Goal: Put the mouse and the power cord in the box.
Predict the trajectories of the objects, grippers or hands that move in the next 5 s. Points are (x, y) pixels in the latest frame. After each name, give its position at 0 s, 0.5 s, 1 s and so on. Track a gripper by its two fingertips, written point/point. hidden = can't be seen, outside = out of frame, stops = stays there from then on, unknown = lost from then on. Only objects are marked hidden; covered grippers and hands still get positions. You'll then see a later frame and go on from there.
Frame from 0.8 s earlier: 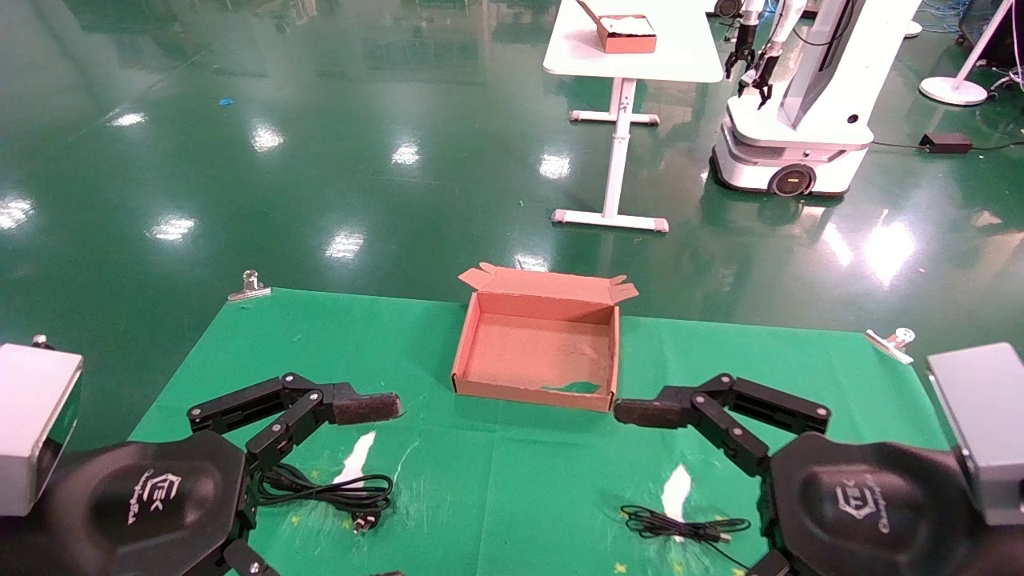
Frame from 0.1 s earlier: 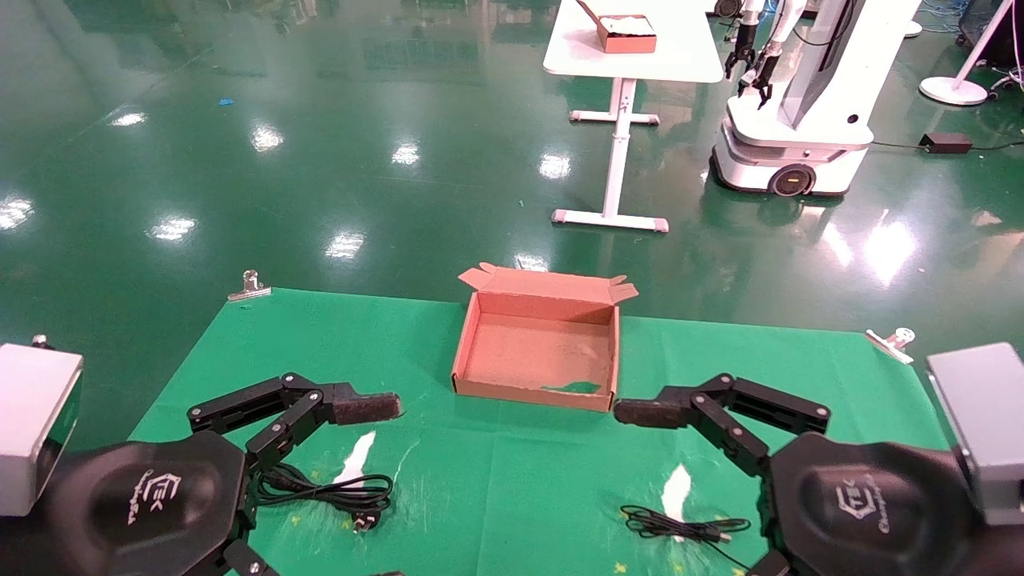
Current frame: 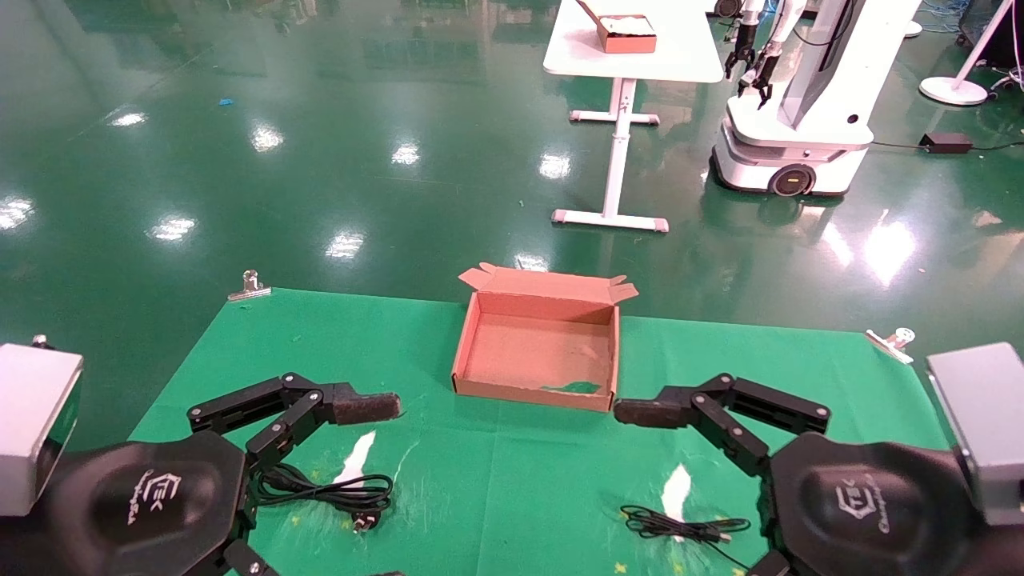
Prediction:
black bundled power cord: (325, 494) (325, 494) (325, 494) (325, 494) (325, 494) (325, 494) (330, 485) (335, 470) (373, 362) (420, 232) (416, 181)
black wired mouse: (808, 552) (808, 552) (808, 552) (808, 552) (808, 552) (808, 552) (808, 552) (808, 552) (716, 456) (601, 336) (560, 335)
robot's left gripper: (392, 574)/(390, 436) (389, 547)/(392, 454) (342, 515)/(353, 447) (313, 495)/(321, 434) (311, 496)/(318, 434) (309, 498)/(316, 438) (314, 490)/(319, 443) (319, 477)/(321, 456) (330, 413)/(329, 406) (404, 254)/(401, 249) (416, 180)/(412, 176)
robot's right gripper: (630, 560)/(636, 424) outside/(706, 482) (730, 564)/(720, 490) (718, 549)/(706, 481) (714, 547)/(702, 481) (710, 541)/(700, 487) (703, 527)/(699, 501) (701, 518)/(699, 509) (709, 446)/(709, 439) (636, 276)/(636, 270) (572, 307)/(573, 301)

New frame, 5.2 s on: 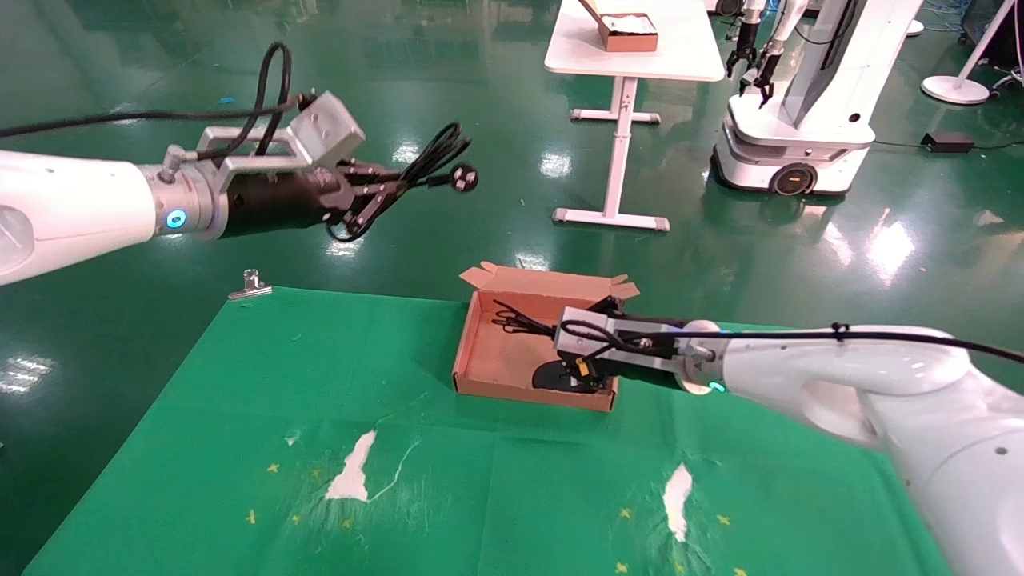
black bundled power cord: (402, 182) (437, 222) (520, 285) (552, 319) (549, 333) (546, 348) stops
robot's left gripper: (405, 193)/(402, 188) (438, 243)/(436, 238) (519, 309)/(517, 304) (550, 272)/(549, 267) (556, 289)/(551, 278) (551, 361)/(534, 331) (536, 410)/(508, 358) (484, 457)/(459, 376) (394, 561)/(391, 424) outside/(380, 433) (384, 574)/(383, 431)
robot's right gripper: (560, 328)/(561, 322) (592, 290)/(595, 280) (698, 155)/(713, 116) (752, 149)/(778, 73) (754, 154)/(785, 66) (717, 195)/(752, 110) (680, 260)/(714, 175) (648, 362)/(674, 267) (626, 529)/(636, 397) (624, 570)/(630, 425) (625, 555)/(632, 416)

